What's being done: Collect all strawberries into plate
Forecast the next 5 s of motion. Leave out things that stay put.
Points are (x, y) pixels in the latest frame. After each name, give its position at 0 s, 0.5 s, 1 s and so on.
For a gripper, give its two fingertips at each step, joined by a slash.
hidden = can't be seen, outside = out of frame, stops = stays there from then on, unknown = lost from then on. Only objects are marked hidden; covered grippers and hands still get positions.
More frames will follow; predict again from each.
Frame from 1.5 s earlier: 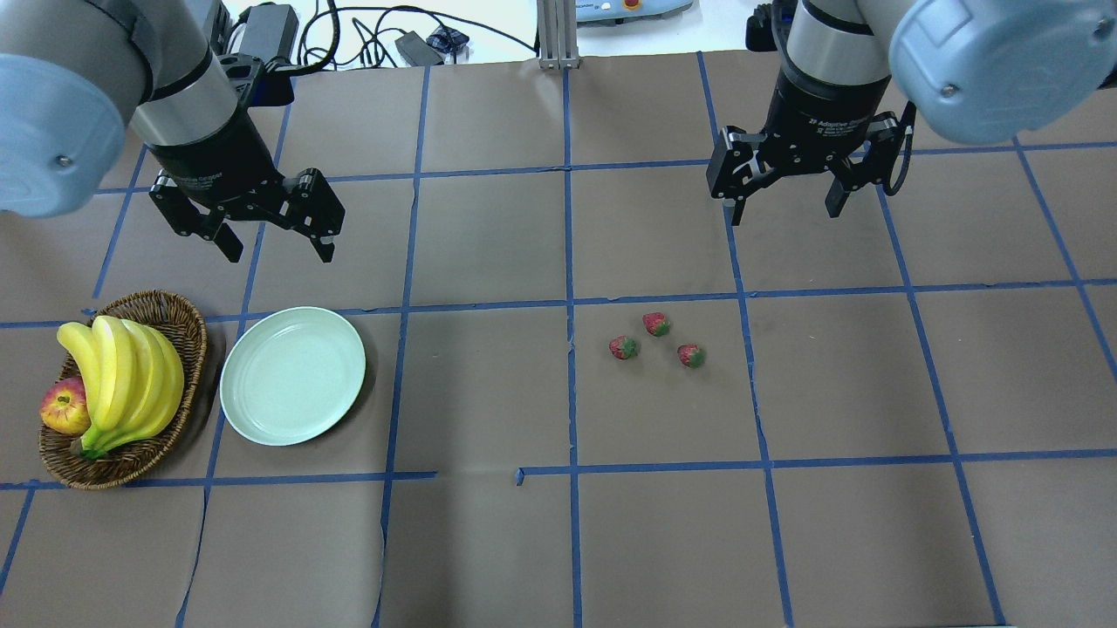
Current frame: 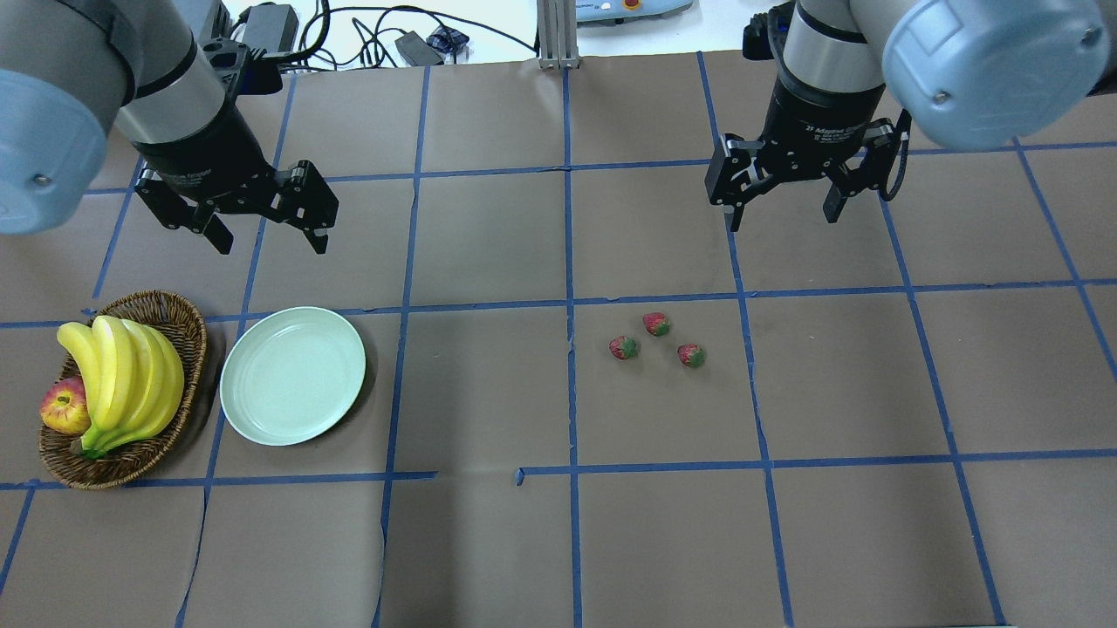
red strawberry: (691, 354) (691, 354) (691, 354) (691, 354) (691, 354) (691, 354) (691, 354) (692, 353) (694, 350) (696, 347) (703, 321)
robot's left gripper: (234, 249)/(321, 247) (238, 249)/(324, 248) (244, 254)/(328, 252) (245, 257)/(330, 255) (248, 259)/(331, 257) (254, 268)/(337, 265) (259, 273)/(341, 270) (264, 281)/(346, 279) stops
robot's right gripper: (735, 225)/(824, 218) (735, 222)/(824, 214) (734, 221)/(823, 213) (728, 219)/(816, 213) (715, 218)/(800, 212) (695, 255)/(769, 234) (676, 311)/(737, 287) (671, 347)/(725, 321) (670, 357)/(719, 332) (682, 359)/(705, 347) (694, 322)/(712, 312)

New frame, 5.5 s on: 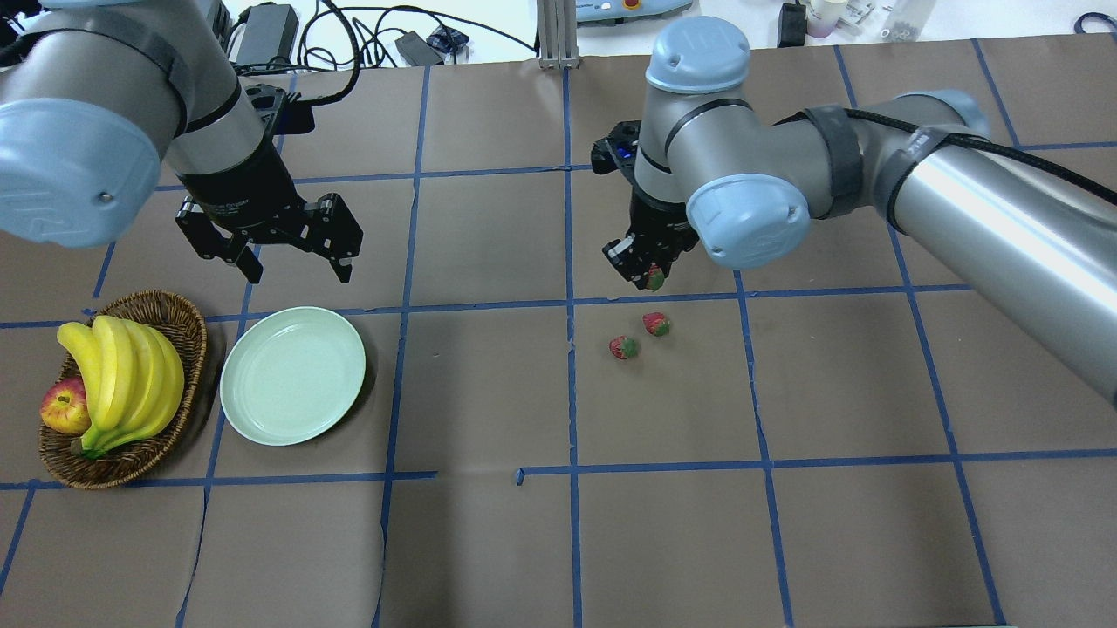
red strawberry: (653, 277) (565, 317) (527, 346) (519, 356) stops
red strawberry: (656, 324) (656, 324) (656, 324) (656, 324) (656, 324) (656, 324) (656, 324) (656, 324) (659, 323) (661, 308) (621, 278)
robot's right gripper: (626, 285)/(646, 276) (553, 325)/(571, 315) (519, 351)/(537, 341) (504, 361)/(536, 345) (511, 329)/(568, 301) (608, 281)/(665, 253) (634, 309)/(686, 280) (641, 330)/(688, 302) (645, 334)/(684, 312) (655, 317)/(671, 308) (610, 282)/(629, 273)

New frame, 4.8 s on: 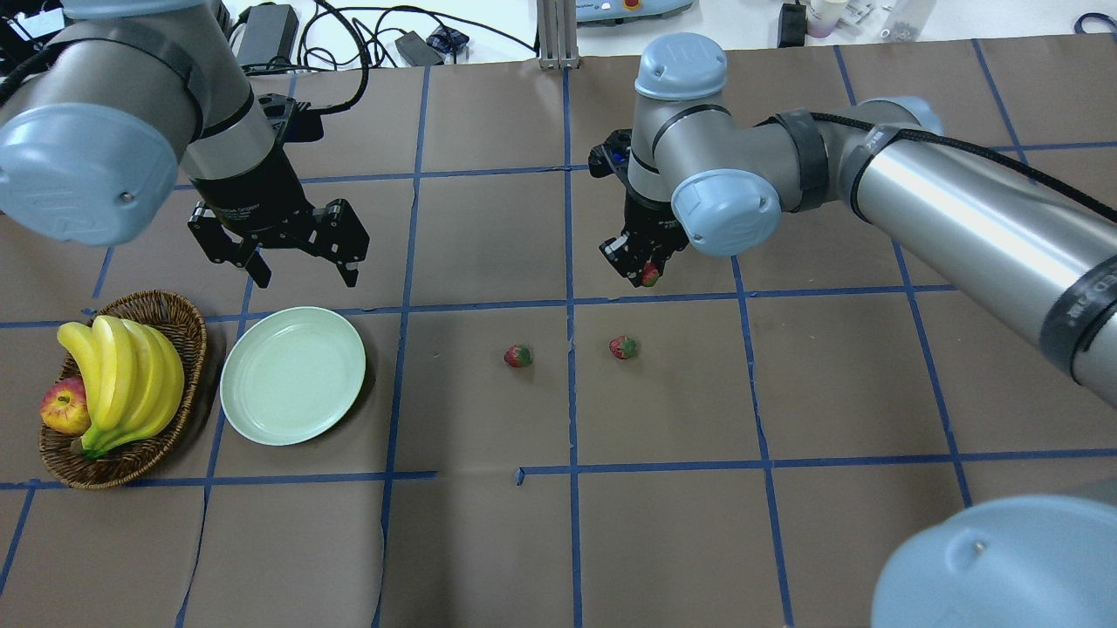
red strawberry: (646, 274) (579, 288) (527, 315) (532, 325) (536, 336) stops
robot's right gripper: (639, 283)/(658, 275) (555, 300)/(575, 291) (518, 323)/(537, 315) (534, 335)/(552, 326) (530, 343)/(559, 328) (528, 311)/(583, 282) (571, 328)/(622, 293) (598, 368)/(642, 328) (606, 366)/(639, 333) (613, 324)/(618, 319) (620, 306)/(621, 305)

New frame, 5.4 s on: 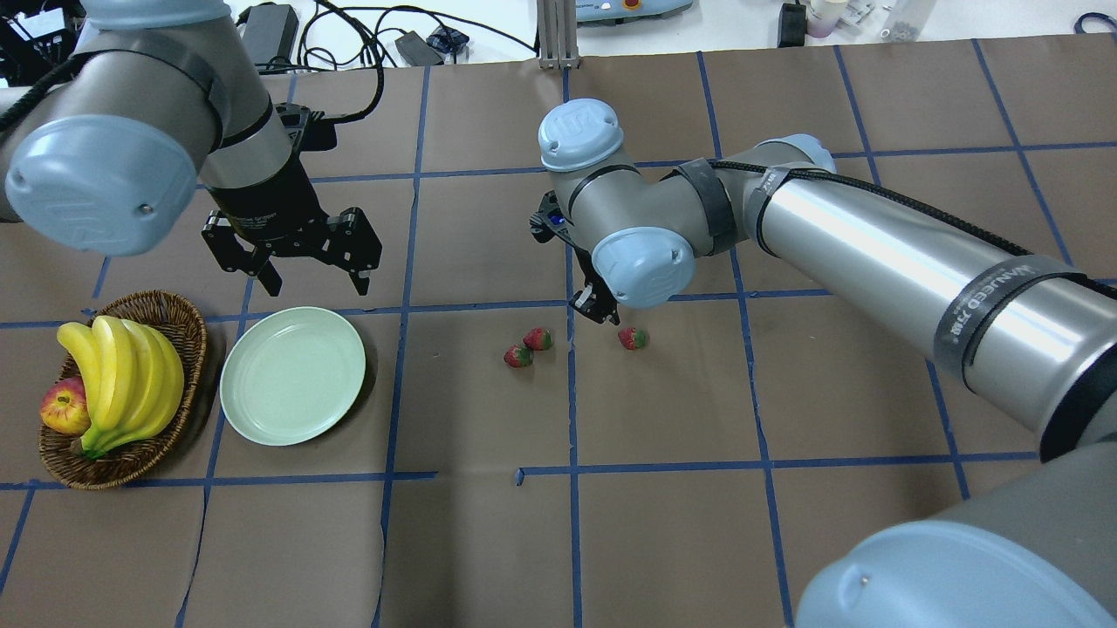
red strawberry: (632, 338) (632, 338) (631, 337) (620, 315) (574, 299) (523, 312) (477, 338) (454, 355) stops
robot's left gripper: (283, 291)/(363, 289) (285, 291)/(365, 289) (284, 291)/(365, 289) (282, 290)/(362, 288) (270, 289)/(351, 286) (219, 281)/(297, 276) (217, 292)/(292, 286) (220, 295)/(295, 289) (219, 290)/(294, 283) (244, 282)/(318, 275) (321, 279)/(391, 271)
robot's right gripper: (614, 324)/(637, 300) (610, 356)/(651, 313) (621, 359)/(646, 331) (620, 329)/(635, 314) (573, 307)/(592, 294) (508, 329)/(528, 316) (459, 354)/(478, 342) (449, 368)/(471, 355) (430, 358)/(485, 325) (505, 288)/(570, 258) (633, 228)/(708, 209)

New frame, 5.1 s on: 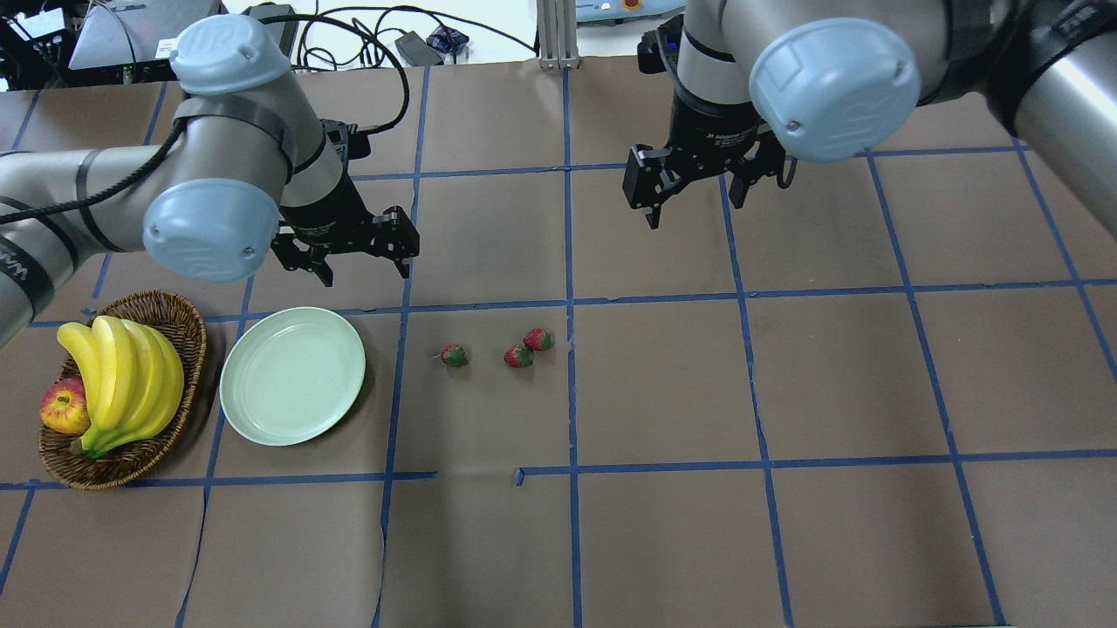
red strawberry: (454, 356) (454, 356) (454, 356) (454, 356) (439, 349) (404, 331) (369, 341) (336, 377) (320, 401) (337, 376) (342, 347)
robot's left gripper: (334, 281)/(404, 273) (376, 293)/(442, 285) (405, 330)/(466, 320) (424, 357)/(476, 346) (444, 369)/(469, 364) (419, 345)/(442, 343) (320, 335)/(343, 338) (274, 358)/(297, 360) (253, 337)/(311, 341) (323, 303)/(388, 294) (416, 332)/(479, 321)
robot's right gripper: (651, 223)/(727, 205) (716, 211)/(800, 196) (727, 218)/(812, 205) (727, 221)/(811, 207) (726, 221)/(811, 208) (727, 221)/(811, 208) (726, 221)/(810, 208) stops

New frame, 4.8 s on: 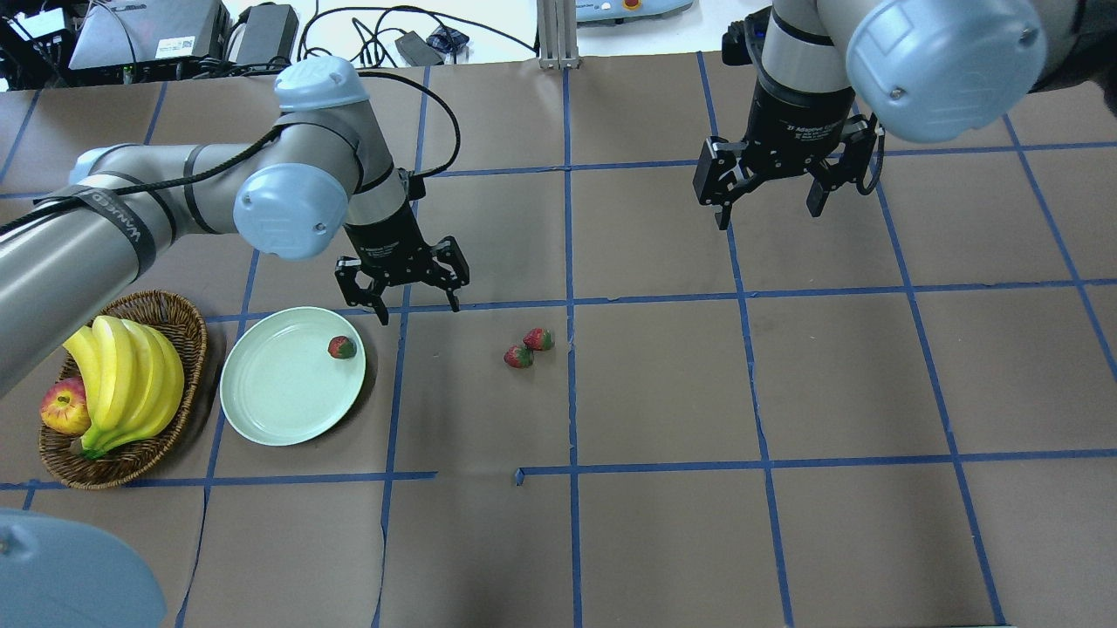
red strawberry: (518, 356) (518, 356) (518, 356) (518, 356) (518, 356) (518, 356) (516, 355) (506, 350) (494, 345) (414, 338) (363, 333)
robot's left gripper: (387, 320)/(452, 308) (450, 339)/(510, 336) (481, 346)/(536, 344) (492, 351)/(537, 350) (493, 353)/(535, 353) (489, 353)/(534, 355) (491, 359)/(532, 361) (496, 360)/(518, 362) (477, 348)/(499, 350) (373, 337)/(397, 342) (260, 349)/(282, 356)

